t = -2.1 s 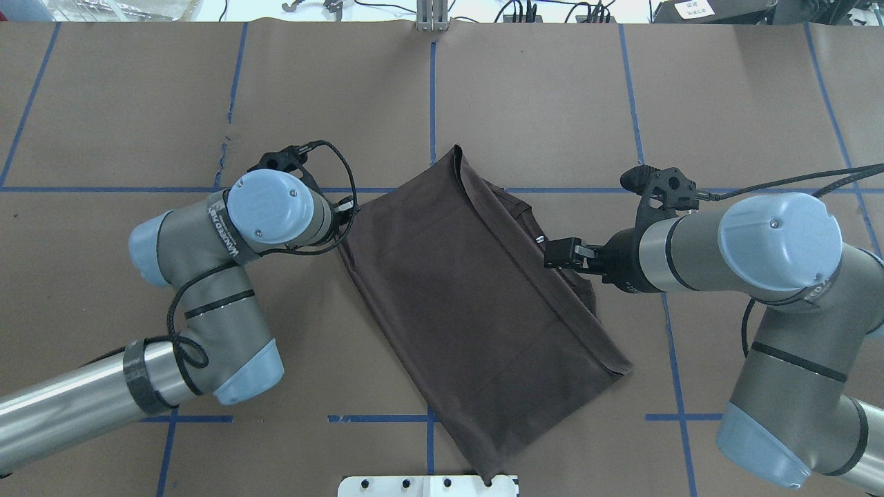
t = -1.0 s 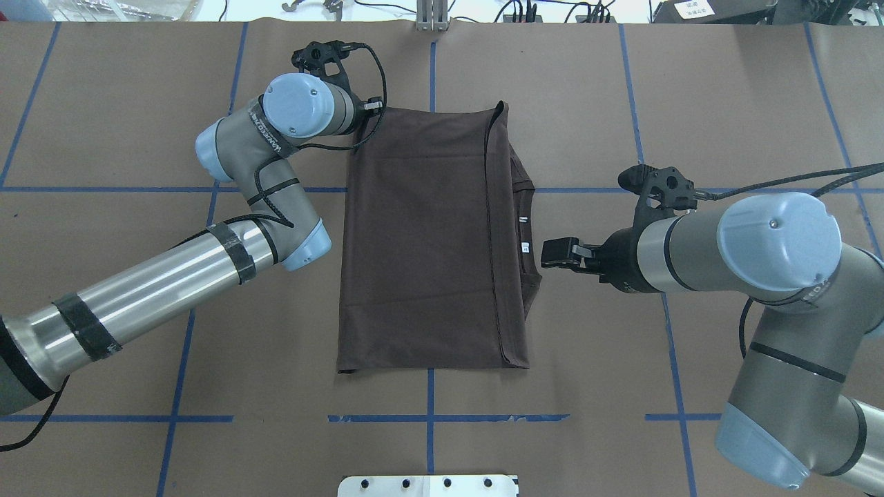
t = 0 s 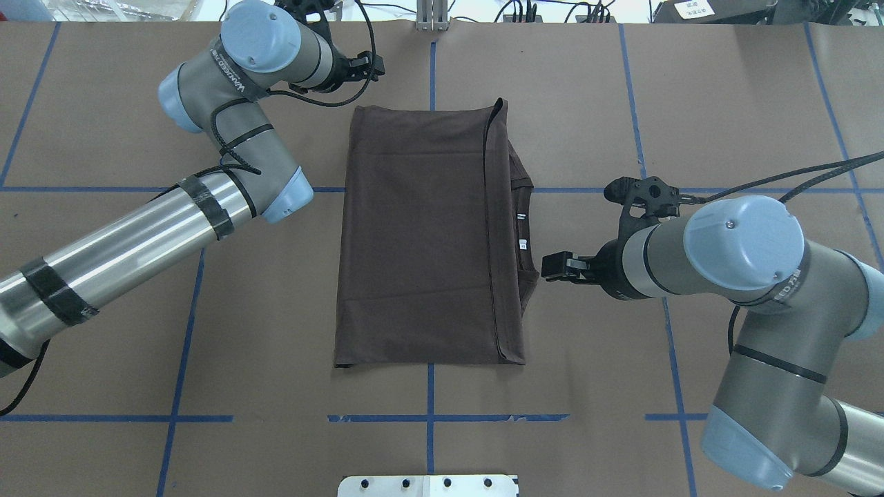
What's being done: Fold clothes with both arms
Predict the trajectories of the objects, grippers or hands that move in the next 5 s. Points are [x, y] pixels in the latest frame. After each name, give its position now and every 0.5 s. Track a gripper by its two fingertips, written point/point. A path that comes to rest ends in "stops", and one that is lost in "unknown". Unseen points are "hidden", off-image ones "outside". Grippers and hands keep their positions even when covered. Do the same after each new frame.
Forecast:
robot's left gripper: [327, 88]/[372, 78] [307, 108]/[356, 98] [305, 113]/[354, 102] [309, 116]/[360, 105] [310, 120]/[361, 108] [305, 124]/[356, 113] stops
robot's right gripper: [549, 275]/[604, 284] [523, 287]/[579, 286] [508, 297]/[562, 293] [495, 316]/[548, 309] [495, 343]/[548, 334] [497, 355]/[549, 346] [505, 357]/[557, 348] [515, 351]/[567, 342] [541, 335]/[594, 325] [552, 316]/[606, 305] [497, 286]/[549, 277]

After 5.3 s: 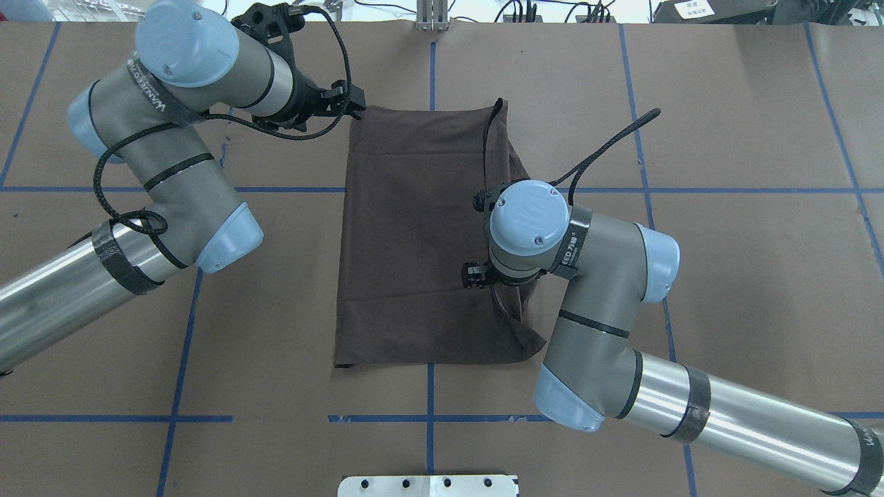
robot's left gripper: [306, 125]/[357, 114] [306, 125]/[356, 114] [306, 125]/[357, 114] [307, 125]/[358, 114] [308, 124]/[359, 113] [309, 124]/[359, 113] [311, 125]/[361, 113] [309, 127]/[361, 109] [307, 126]/[360, 108] [291, 136]/[343, 119] [277, 212]/[326, 190]
robot's right gripper: [483, 284]/[533, 275] [486, 297]/[535, 288] [498, 308]/[548, 298] [508, 309]/[558, 299] [529, 302]/[579, 292] [565, 292]/[616, 280] [542, 254]/[594, 242] [525, 246]/[578, 234] [526, 244]/[579, 231] [524, 235]/[578, 223] [519, 238]/[577, 231]

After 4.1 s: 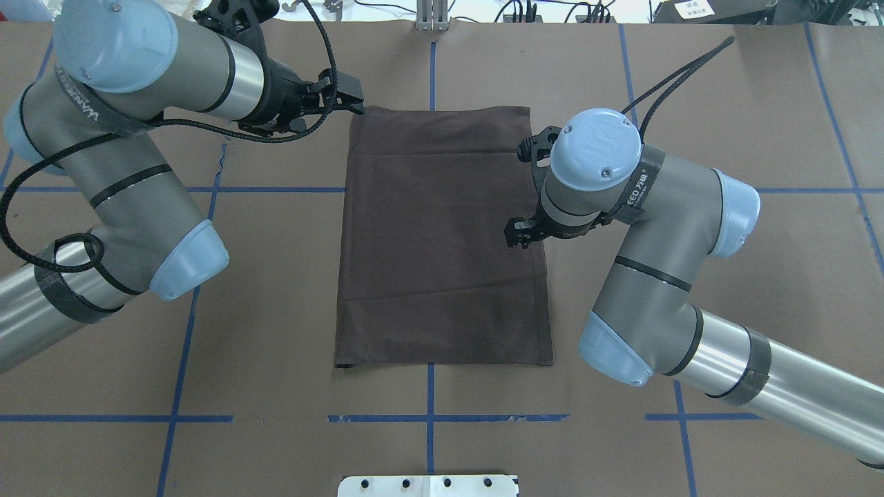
robot's left gripper: [307, 126]/[359, 108] [279, 150]/[330, 133] [288, 245]/[337, 222] [314, 327]/[361, 302] [322, 365]/[367, 342] [325, 368]/[365, 347] [332, 364]/[362, 348] [345, 360]/[360, 352] [353, 354]/[354, 354] stops
robot's right gripper: [526, 243]/[579, 230] [524, 233]/[579, 221] [516, 240]/[574, 234] [512, 242]/[571, 239] [512, 243]/[571, 240] [513, 242]/[572, 239] [513, 241]/[572, 238] [514, 241]/[573, 238] [521, 245]/[580, 243] [511, 276]/[568, 290] [501, 312]/[548, 338]

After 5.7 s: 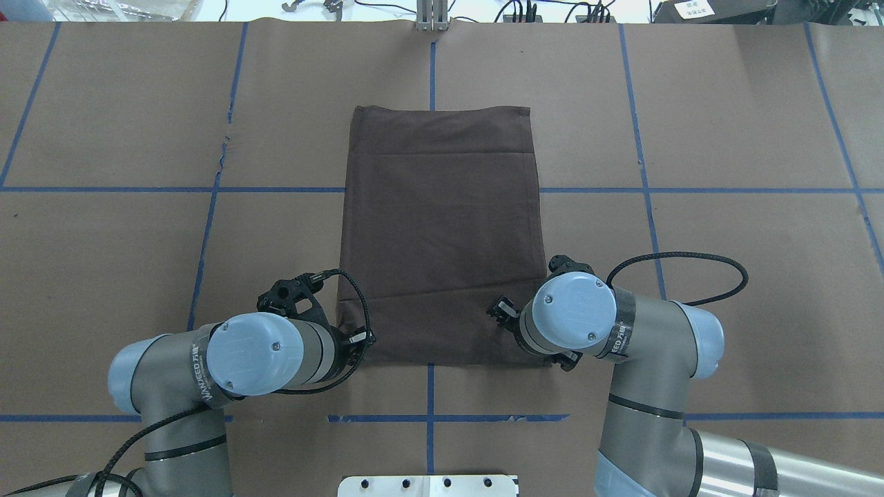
dark brown shirt: [443, 239] [443, 239] [443, 239] [443, 239] [443, 239] [444, 240] [446, 240] [447, 240] [447, 257] [428, 300] [416, 313]
robot's left gripper: [351, 352]/[352, 352] [350, 351]/[351, 351] [350, 352]/[351, 351] [349, 352]/[351, 351] [349, 351]/[351, 351] [349, 351]/[350, 351] [349, 351]/[350, 351] [349, 351]/[350, 350] [352, 358]/[353, 357] [328, 430]/[330, 430] [327, 431]/[329, 431]
robot's right gripper: [504, 323]/[547, 354] [496, 326]/[537, 360] [494, 333]/[535, 367] [493, 332]/[533, 367] [494, 334]/[530, 366] [495, 337]/[522, 361] [496, 340]/[512, 354] [498, 342]/[500, 344] [496, 349]/[498, 351] [492, 386]/[495, 388] [477, 355]/[480, 357]

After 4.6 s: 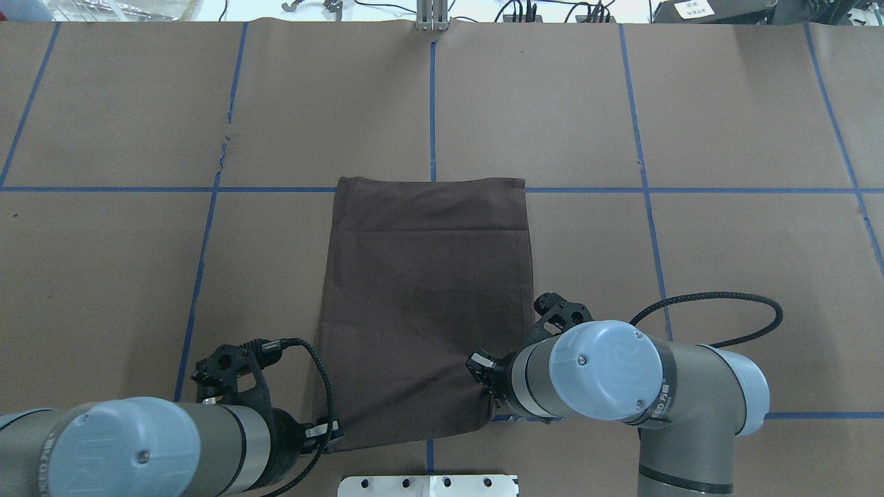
dark brown shirt: [424, 308] [414, 314] [415, 296] [418, 275] [420, 257] [421, 250] stops
robot's left gripper: [323, 439]/[325, 438] [331, 415]/[333, 414] [330, 275]/[332, 275] [321, 243]/[323, 243] [329, 211]/[335, 208] [271, 141]/[311, 125] [237, 132]/[287, 118] [76, 81]/[133, 86] outside outside outside
robot's right gripper: [490, 388]/[492, 390] [476, 345]/[479, 347] [471, 276]/[474, 278] [461, 235]/[464, 237] [461, 205]/[466, 209] [471, 123]/[499, 146] [528, 92]/[570, 118] [708, 83]/[761, 92] outside outside outside

